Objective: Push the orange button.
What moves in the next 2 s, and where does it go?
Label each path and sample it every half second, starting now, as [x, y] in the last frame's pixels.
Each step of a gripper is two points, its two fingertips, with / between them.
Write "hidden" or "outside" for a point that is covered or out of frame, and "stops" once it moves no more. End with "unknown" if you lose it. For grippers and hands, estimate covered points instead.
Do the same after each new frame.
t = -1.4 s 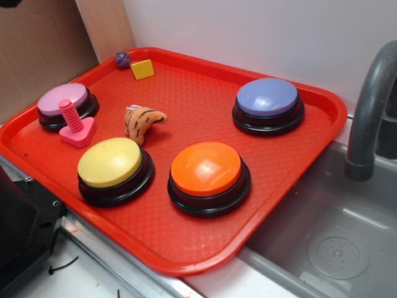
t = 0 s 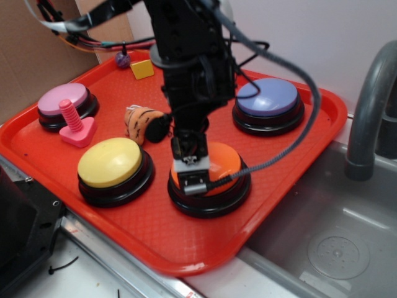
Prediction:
robot's right gripper: [200, 136]/[202, 184] [221, 153]/[226, 196] [203, 139]/[205, 179] [191, 121]/[195, 159] [189, 100]/[193, 138]

